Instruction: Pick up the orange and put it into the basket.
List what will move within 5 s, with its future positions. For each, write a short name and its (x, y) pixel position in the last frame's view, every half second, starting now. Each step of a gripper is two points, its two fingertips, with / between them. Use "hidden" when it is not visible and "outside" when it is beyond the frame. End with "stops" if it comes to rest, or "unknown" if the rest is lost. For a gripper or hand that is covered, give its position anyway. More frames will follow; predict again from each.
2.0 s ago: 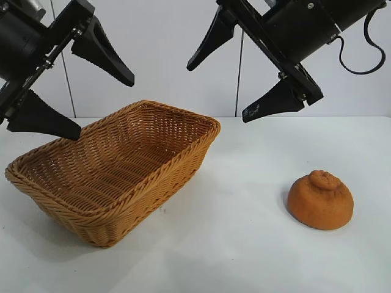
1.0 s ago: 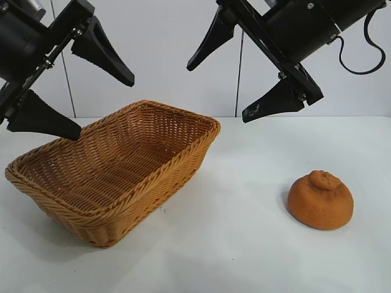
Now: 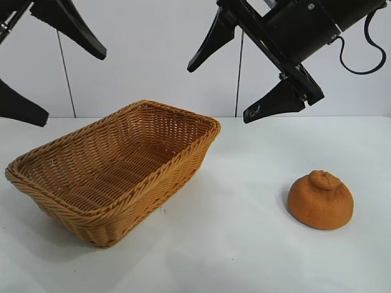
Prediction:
brown wicker basket: (113, 171) (113, 171) (113, 171) (113, 171) (113, 171) (116, 167) (124, 152) (132, 140) (142, 157) (145, 152) (148, 177)
robot's left gripper: (61, 118)/(99, 79) outside/(56, 128) outside/(51, 141) (30, 207)/(77, 173) (45, 238)/(89, 206) (60, 229)/(74, 218) (58, 199)/(64, 195) (48, 172)/(53, 169) (63, 167)/(69, 165) (68, 160)/(73, 159) (75, 191)/(80, 189)

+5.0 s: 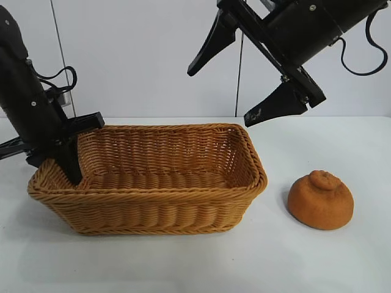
robot's left gripper: (76, 191)/(80, 190) (61, 200)/(95, 190) (51, 161)/(89, 153) outside/(22, 119) outside outside outside stops
robot's right gripper: (200, 91)/(235, 121) (200, 91)/(235, 121) (200, 91)/(235, 121) (200, 91)/(235, 121) (201, 91)/(235, 121) (201, 91)/(236, 121) (201, 92)/(236, 121) (201, 92)/(236, 121) (201, 92)/(236, 122) (221, 97)/(260, 119) (297, 118)/(340, 130)

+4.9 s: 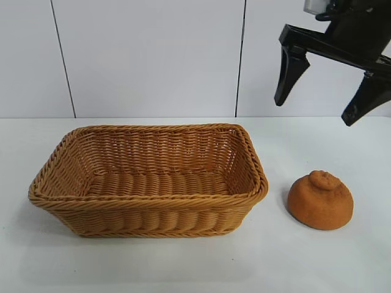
plush orange: (320, 201) (320, 201) (325, 202) (325, 180) (332, 109) (281, 81) (205, 99) (159, 157) (151, 177) stops
robot's right gripper: (290, 114)/(333, 126) (298, 150)/(341, 159) (298, 205)/(339, 213) (322, 193)/(324, 193) (332, 114)/(335, 114) (278, 75)/(280, 77) (189, 89)/(192, 91) (154, 168)/(157, 169) (138, 164)/(176, 171) (159, 113)/(202, 116) (251, 98)/(291, 97)

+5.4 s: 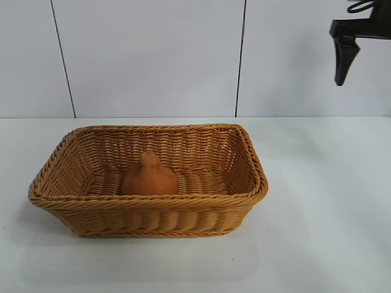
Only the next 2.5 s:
robot's right gripper: (347, 90)/(388, 92) (370, 94)/outside outside outside stops

